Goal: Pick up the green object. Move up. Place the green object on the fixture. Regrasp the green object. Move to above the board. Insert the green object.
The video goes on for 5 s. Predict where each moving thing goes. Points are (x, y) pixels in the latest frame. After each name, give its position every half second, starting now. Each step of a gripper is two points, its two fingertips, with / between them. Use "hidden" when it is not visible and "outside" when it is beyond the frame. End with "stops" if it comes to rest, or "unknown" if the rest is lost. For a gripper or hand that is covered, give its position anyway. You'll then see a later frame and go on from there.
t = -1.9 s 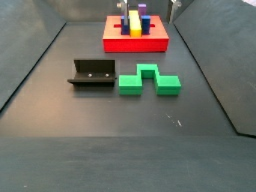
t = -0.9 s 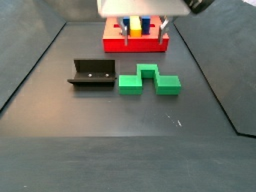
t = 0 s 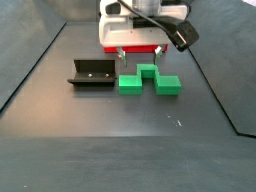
green arch-shaped block: (149, 81) (149, 81) (149, 81) (151, 80) (149, 80) (148, 80) (150, 82) (148, 73) (139, 63) (120, 58) (101, 52)
gripper: (125, 64)/(153, 63) (133, 67)/(160, 66) (133, 72)/(160, 71) (138, 72)/(155, 71) (139, 71)/(150, 70) (137, 71)/(149, 71) (139, 72)/(151, 72) (141, 59)/(153, 59) (131, 55)/(144, 55) (112, 47)/(125, 49) (94, 38)/(108, 40)

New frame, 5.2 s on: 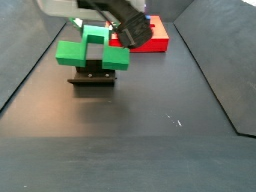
green arch-shaped block: (93, 50) (87, 51) (89, 58) (90, 62) (90, 65) stops
gripper: (88, 35)/(103, 37) (80, 31)/(94, 33) (83, 41)/(97, 42) (83, 45)/(96, 46) (74, 45)/(103, 47) (66, 30)/(99, 34) (59, 28)/(93, 32) (54, 30)/(88, 33) (49, 31)/(83, 33) (52, 29)/(85, 30) (68, 26)/(99, 28)

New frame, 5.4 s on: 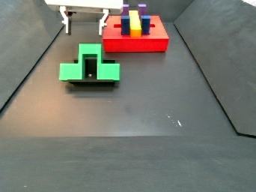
green arch-shaped block: (90, 65) (90, 65) (90, 65) (90, 65) (89, 65) (89, 65) (88, 65) (89, 65) (88, 64) (82, 43) (76, 21)
gripper: (68, 33)/(99, 35) (76, 36)/(106, 37) (77, 43)/(106, 45) (78, 48)/(106, 49) (73, 51)/(102, 52) (74, 53)/(103, 54) (80, 56)/(98, 56) (84, 56)/(96, 56) (83, 56)/(96, 56) (82, 54)/(95, 55) (72, 12)/(87, 14)

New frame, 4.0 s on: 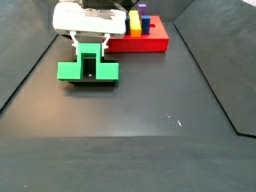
green arch-shaped block: (88, 64) (82, 43) (76, 21) hidden hidden hidden hidden hidden hidden hidden (132, 0)
gripper: (83, 56)/(96, 56) (82, 54)/(95, 55) (72, 12)/(87, 14) outside outside outside outside outside outside outside outside

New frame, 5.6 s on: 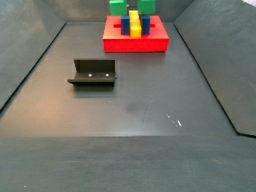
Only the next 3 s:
green arch-shaped block: (132, 3) (133, 7) (133, 11) (134, 14) (134, 14) (134, 16) (134, 19)
gripper: outside outside (128, 0)/outside (126, 4)/(136, 3) (129, 5)/(138, 4) (127, 7)/(137, 7) (127, 10)/(137, 10)

